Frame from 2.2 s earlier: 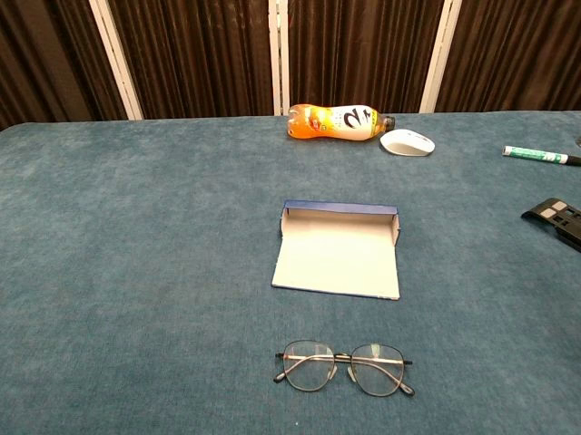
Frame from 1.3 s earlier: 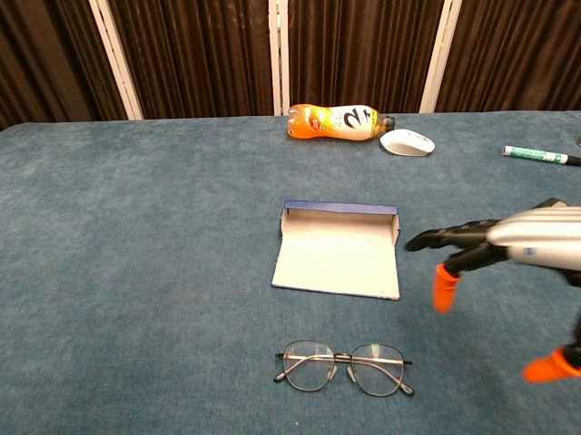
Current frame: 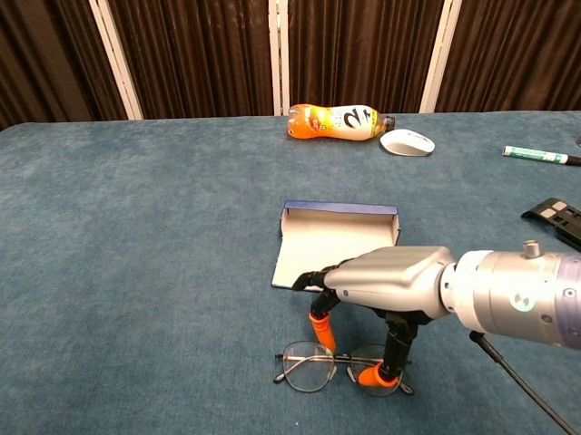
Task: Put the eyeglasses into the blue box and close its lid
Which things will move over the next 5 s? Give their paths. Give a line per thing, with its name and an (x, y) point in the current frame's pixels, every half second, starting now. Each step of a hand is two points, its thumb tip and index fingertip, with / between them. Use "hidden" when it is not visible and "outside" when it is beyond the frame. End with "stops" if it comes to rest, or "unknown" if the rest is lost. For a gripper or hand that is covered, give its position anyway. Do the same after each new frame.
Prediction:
wire-frame eyeglasses: (343, 368) (337, 359) (333, 362) (332, 350) (332, 303) (330, 245) (328, 232) (331, 230) (328, 240) (328, 238) (328, 231)
robot hand: (359, 380)/(331, 352) (355, 367)/(338, 349) (346, 365)/(340, 354) (338, 340)/(334, 339) (336, 290)/(332, 291) (335, 236)/(332, 235) (332, 224)/(330, 223) (334, 220)/(326, 199) (329, 235)/(306, 168) (329, 246)/(301, 173) (331, 235)/(310, 168)

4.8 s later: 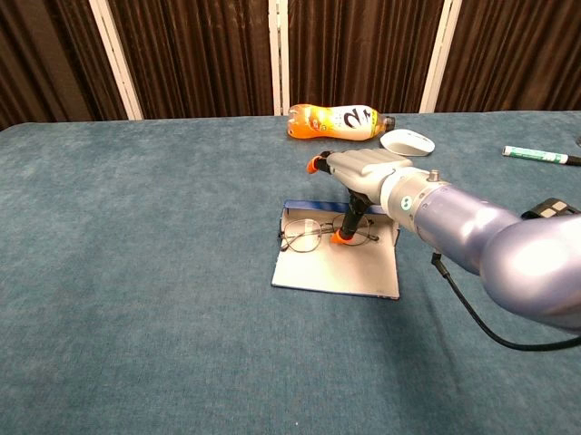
wire-frame eyeglasses: (328, 233) (328, 227) (328, 227) (328, 227) (332, 220) (333, 220) (333, 220) (337, 220) (348, 219) stops
robot hand: (330, 239)/(309, 172) (332, 227)/(312, 160) (307, 245)/(281, 172) (298, 232)/(281, 161) (301, 221)/(290, 151) (286, 227)/(267, 154) (283, 227)/(267, 156) (294, 225)/(277, 158) (320, 220)/(300, 158) (313, 238)/(281, 167) (327, 290)/(288, 237)

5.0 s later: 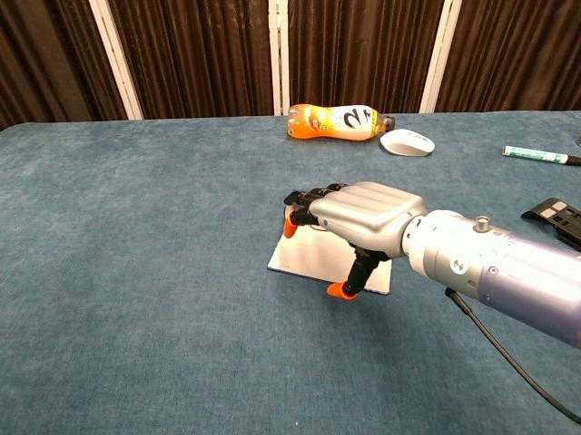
wire-frame eyeglasses: (348, 219) (348, 219) (348, 219) (348, 219) (343, 214) (345, 217) (347, 247) hidden hidden hidden hidden
blue box with lid: (337, 241) (337, 241) (337, 241) (337, 240) (338, 227) (342, 223) (347, 247) (347, 260) (349, 266) stops
robot hand: (327, 290)/(288, 237) (335, 292)/(299, 246) (341, 291)/(307, 250) (341, 290)/(310, 252) (342, 266)/(316, 249) (340, 238)/(330, 232) (365, 240)/(355, 237) (356, 243)/(343, 241) (352, 247)/(317, 215) (369, 267)/(296, 195) (395, 297)/(310, 238)

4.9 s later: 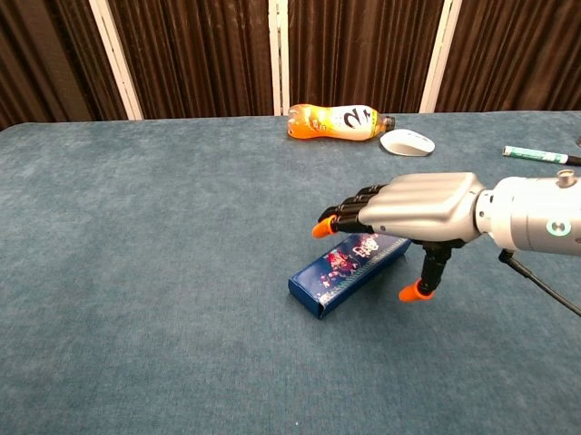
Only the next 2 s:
robot hand: (399, 296)/(313, 235) (380, 300)/(296, 249) (369, 290)/(323, 268) (379, 275)/(302, 231) (555, 198)/(488, 78)

